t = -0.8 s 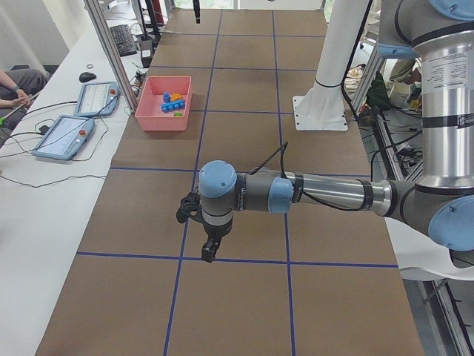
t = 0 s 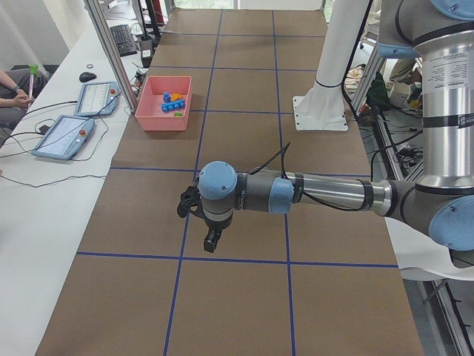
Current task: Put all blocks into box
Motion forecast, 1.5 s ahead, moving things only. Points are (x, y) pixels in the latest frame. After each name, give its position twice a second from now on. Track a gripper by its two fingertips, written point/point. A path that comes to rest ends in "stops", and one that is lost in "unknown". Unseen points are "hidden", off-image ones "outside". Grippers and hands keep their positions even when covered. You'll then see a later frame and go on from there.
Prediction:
robot's right gripper: outside (250, 1)/outside stops

